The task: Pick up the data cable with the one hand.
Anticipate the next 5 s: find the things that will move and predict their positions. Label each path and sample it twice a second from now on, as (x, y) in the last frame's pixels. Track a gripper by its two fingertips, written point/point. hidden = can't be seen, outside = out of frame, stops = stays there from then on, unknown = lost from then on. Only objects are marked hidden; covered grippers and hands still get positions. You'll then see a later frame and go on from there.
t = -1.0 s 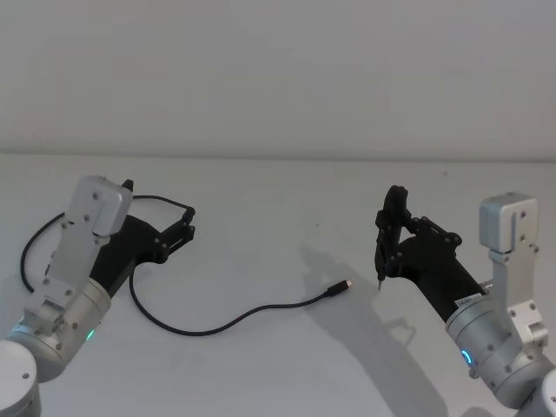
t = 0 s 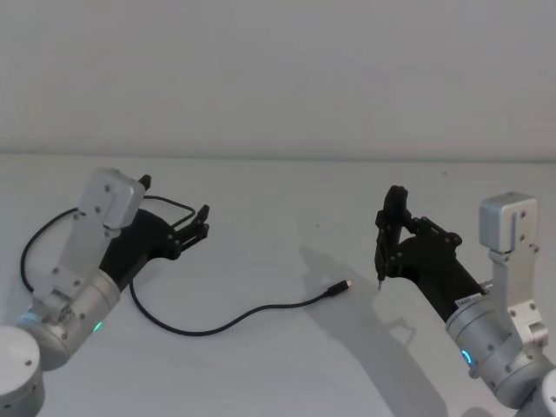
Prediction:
left gripper: (147, 176)/(207, 207) (188, 172)/(241, 209) (226, 183)/(268, 228) (242, 210)/(272, 259) (252, 232)/(276, 282) (254, 246)/(279, 293) (255, 257)/(281, 303) (255, 266)/(282, 310) (256, 273)/(282, 315) (259, 279)/(281, 315) (262, 288)/(274, 307)

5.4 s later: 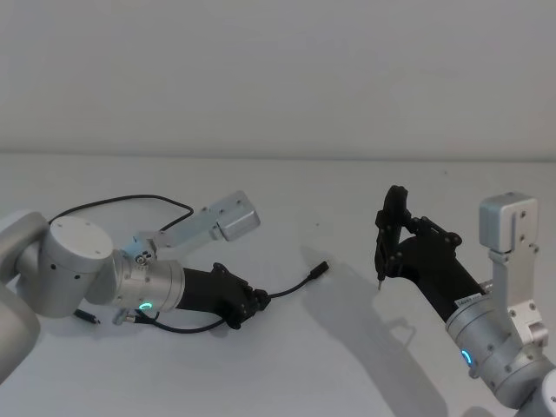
black data cable: (158, 265) (159, 264) (168, 254) (172, 249) (175, 245) stops
left gripper: (265, 295)/(268, 301) (269, 291)/(272, 297) (285, 268)/(288, 275) (292, 257)/(294, 264) (297, 249)/(298, 256) stops
right gripper: (394, 188)/(403, 189) (394, 185)/(403, 187) (403, 154)/(412, 156) (410, 129)/(419, 132) (414, 113)/(423, 116) stops

